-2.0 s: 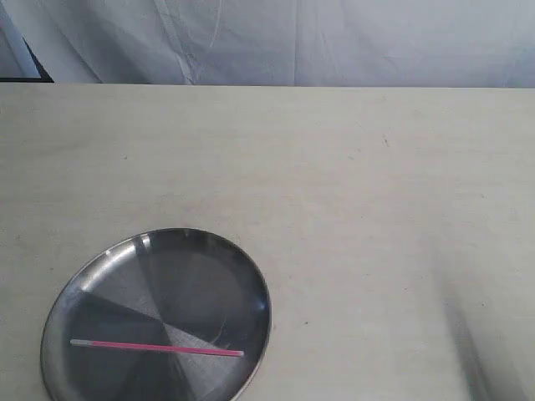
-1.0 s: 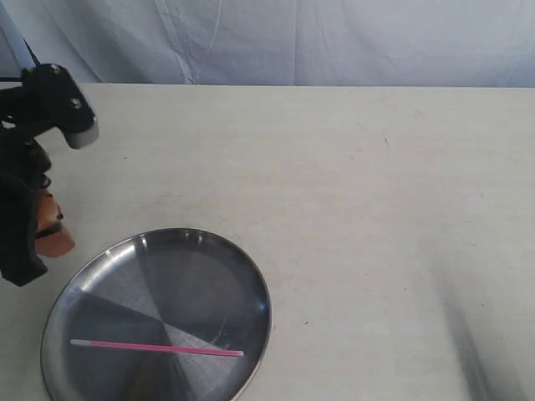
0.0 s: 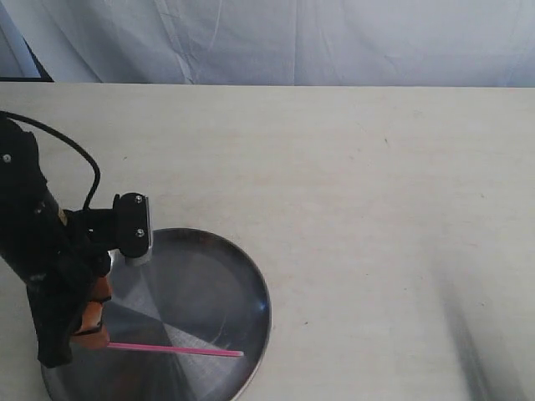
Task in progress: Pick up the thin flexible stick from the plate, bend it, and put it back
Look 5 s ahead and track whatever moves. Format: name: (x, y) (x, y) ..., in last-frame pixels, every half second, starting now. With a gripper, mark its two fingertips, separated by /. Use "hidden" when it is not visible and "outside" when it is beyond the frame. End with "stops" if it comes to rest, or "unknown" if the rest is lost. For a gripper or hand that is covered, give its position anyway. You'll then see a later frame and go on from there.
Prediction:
thin pink flexible stick: (157, 348) (157, 348) (158, 348) (163, 340) (183, 304) (219, 267) (262, 213) (283, 174) (291, 175) (298, 177) (303, 175)
robot's left gripper: (106, 303)/(103, 347) (105, 315)/(103, 360) (112, 334)/(104, 381) (108, 351)/(107, 356) (129, 329)/(129, 332) (180, 310)/(181, 313) (233, 264)/(235, 267) (250, 229)/(251, 232) (257, 236)/(258, 239) (263, 241)/(264, 244) (269, 242)/(271, 244)
robot's right gripper: outside outside outside outside outside outside outside outside outside (467, 63)/(474, 106) (394, 63)/(405, 104)

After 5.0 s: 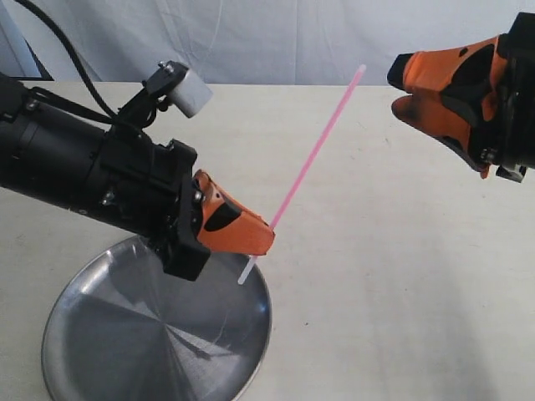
thin pink flexible stick: (303, 175) (308, 169) (308, 176) (317, 168) (319, 170) (321, 170) (329, 161) (338, 148) (344, 135) (348, 122) (349, 102)
robot's left gripper: (269, 242)/(271, 244) (276, 238)/(277, 240) (277, 242)/(278, 244) (288, 235)/(289, 237) (291, 218)/(293, 222) (310, 236)/(332, 261) (322, 244)/(324, 247) (341, 213)/(342, 216) (363, 183)/(363, 188) (370, 154)/(371, 158) (362, 120)/(363, 125)
robot's right gripper: (394, 63)/(405, 104) (330, 85)/(350, 116) (308, 102)/(312, 106) (314, 100)/(316, 101) (319, 100)/(320, 101) (314, 101)/(316, 102) (312, 100)/(314, 101) (319, 89)/(320, 90) (321, 88)/(322, 90) (319, 95)/(320, 96) (319, 96)/(320, 98)

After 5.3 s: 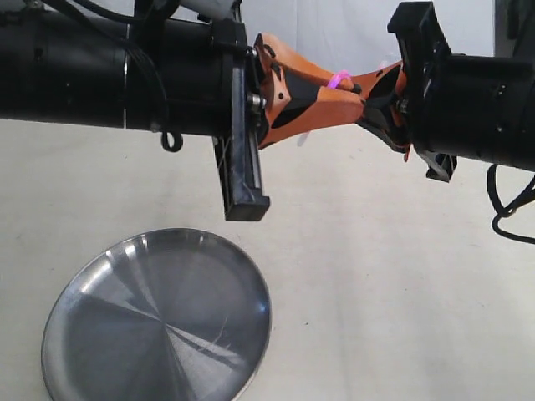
thin pink flexible stick: (349, 89) (347, 80) (342, 74) (316, 75) (315, 73) (318, 75) (312, 86) (317, 100) (319, 106) (311, 95) (317, 92)
robot's left gripper: (359, 93)/(360, 97) (356, 70)/(358, 74) (351, 64)/(353, 68) (314, 32)/(315, 36) (318, 29)/(320, 32) (325, 40)/(326, 42) (331, 52)/(333, 54) (339, 63)/(340, 65) (339, 70)/(341, 71) (327, 71)/(329, 73) (305, 62)/(307, 64)
robot's right gripper: (320, 94)/(320, 96) (318, 91)/(318, 93) (320, 92)/(321, 94) (296, 101)/(296, 104) (301, 97)/(301, 100) (305, 99)/(305, 101) (295, 99)/(296, 101) (293, 125)/(295, 125) (296, 131)/(297, 131) (295, 110)/(296, 111) (317, 92)/(317, 94)

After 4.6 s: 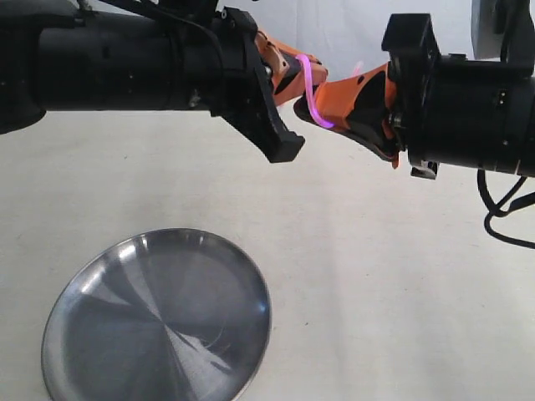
thin pink flexible stick: (309, 92) (319, 92) (328, 92) (272, 172) (200, 272) (169, 294) (152, 303) (153, 299) stops
robot's left gripper: (321, 68)/(323, 70) (304, 62)/(306, 64) (277, 84)/(308, 126) (210, 158)/(234, 198) (39, 66)/(39, 67) outside outside outside outside stops
robot's right gripper: (296, 101)/(297, 103) (320, 92)/(320, 94) (343, 90)/(343, 92) (376, 94)/(377, 95) (217, 234)/(218, 234) (153, 249)/(185, 257) (253, 193)/(253, 193) (371, 111)/(371, 111) (464, 50)/(465, 50) outside outside

